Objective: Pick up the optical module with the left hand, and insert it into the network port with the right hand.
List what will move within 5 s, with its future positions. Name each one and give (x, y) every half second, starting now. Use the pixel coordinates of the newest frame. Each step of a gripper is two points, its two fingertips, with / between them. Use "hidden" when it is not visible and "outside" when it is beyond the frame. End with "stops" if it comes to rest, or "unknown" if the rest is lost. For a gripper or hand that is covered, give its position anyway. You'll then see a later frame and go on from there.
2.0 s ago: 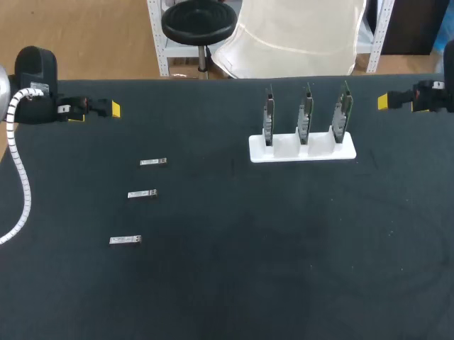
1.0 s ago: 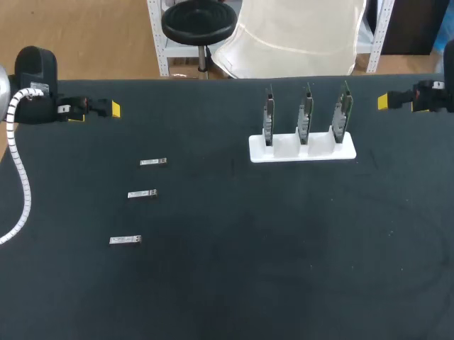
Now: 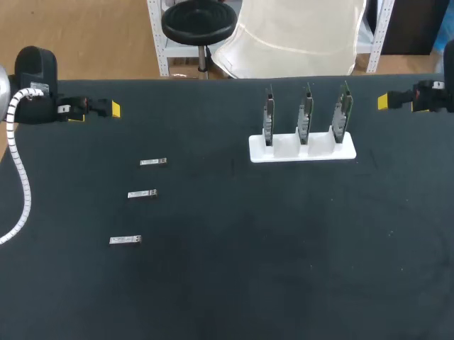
robot's left gripper: (83, 117)/(116, 112) (94, 115)/(105, 114) (90, 116)/(109, 113) (81, 116)/(114, 126) (99, 114)/(122, 140) (129, 129)/(135, 162) (141, 140)/(138, 170) (138, 144)/(140, 174) (142, 147)/(144, 177) (144, 151)/(146, 180) (146, 154)/(146, 179)

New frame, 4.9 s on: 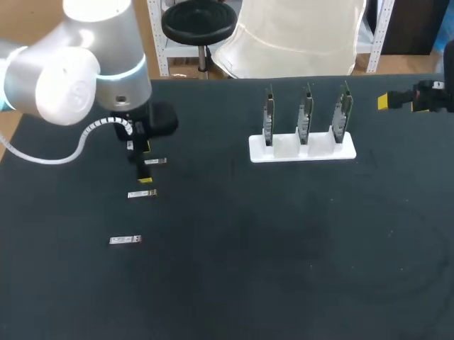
silver optical module: (153, 161) (153, 161) (159, 132) (165, 72) (194, 53) (224, 42) (253, 50) (276, 53) (281, 61) stops
robot's left gripper: (146, 152)/(147, 180) (147, 161)/(148, 168) (152, 134)/(154, 138) (162, 75)/(165, 78) (189, 56)/(191, 59) (222, 49)/(224, 52) (252, 57)/(253, 60) (272, 59)/(274, 62) (278, 67)/(279, 70) (277, 63)/(278, 66) (277, 63)/(278, 66)
robot's right gripper: (381, 105)/(412, 108) (381, 105)/(412, 108) (381, 105)/(412, 108) (381, 105)/(412, 108) (381, 105)/(412, 108) (381, 105)/(412, 108) (381, 105)/(412, 108) (381, 105)/(412, 108) (381, 105)/(412, 108) (381, 105)/(412, 108) (379, 84)/(409, 78)

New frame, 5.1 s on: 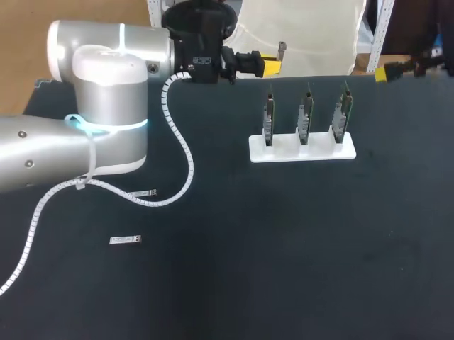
robot's left gripper: (277, 63)/(278, 66) (277, 63)/(278, 66) (277, 63)/(278, 66) (277, 63)/(278, 66) (277, 63)/(278, 66) (277, 63)/(278, 66) (277, 63)/(278, 66) (277, 63)/(278, 66) (277, 63)/(278, 66) (274, 59)/(281, 70) (264, 59)/(276, 82)
robot's right gripper: (377, 75)/(406, 65) (329, 62)/(347, 41) (326, 67)/(324, 41) (311, 64)/(299, 39) (304, 65)/(286, 48) (300, 56)/(284, 38) (293, 61)/(278, 43) (287, 59)/(276, 41) (281, 54)/(278, 48) stops

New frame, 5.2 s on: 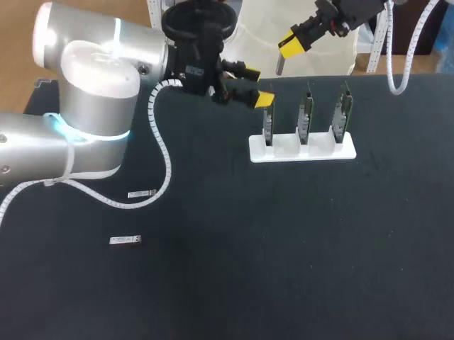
silver optical module: (282, 59) (282, 60) (282, 60) (282, 60) (280, 63) (282, 67) (280, 72) (275, 76) (273, 78) stops
robot's left gripper: (259, 76)/(271, 98) (250, 82)/(262, 106) (252, 86)/(262, 110) stops
robot's right gripper: (282, 52)/(280, 49) (282, 53)/(281, 50) (282, 53)/(281, 50) (282, 53)/(280, 50) (279, 55)/(277, 52) (283, 64)/(282, 60) (278, 67)/(277, 63) (274, 73)/(273, 69) (271, 75)/(270, 70) stops

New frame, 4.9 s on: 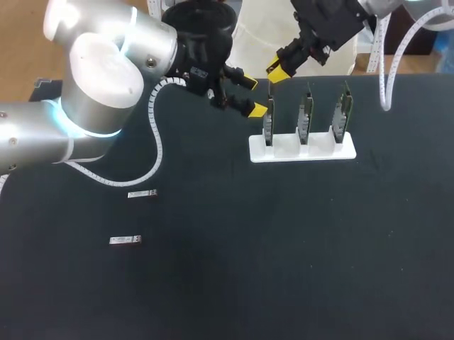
silver optical module: (272, 81) (272, 82) (272, 81) (271, 81) (271, 80) (272, 80) (272, 83) (271, 86) (271, 95) (270, 99) (270, 99)
robot's right gripper: (270, 77)/(269, 73) (271, 79)/(269, 75) (271, 80)/(270, 76) (270, 79)/(268, 75) (269, 78)/(268, 74) (270, 78)/(269, 74) (270, 81)/(269, 77) (270, 83)/(269, 79) (272, 87)/(268, 74) (283, 89)/(275, 66) (281, 83)/(276, 67)

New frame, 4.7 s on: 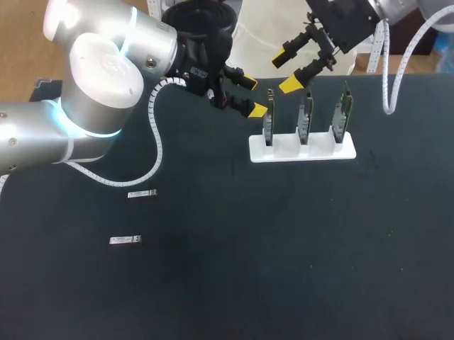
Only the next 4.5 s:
robot's right gripper: (282, 88)/(274, 65) (280, 80)/(277, 71) (273, 80)/(273, 80) (269, 82)/(269, 82) (269, 85)/(269, 85) (269, 88)/(269, 88) (268, 85)/(268, 85) (289, 78)/(289, 78) (316, 78)/(316, 78) (325, 82)/(325, 81)

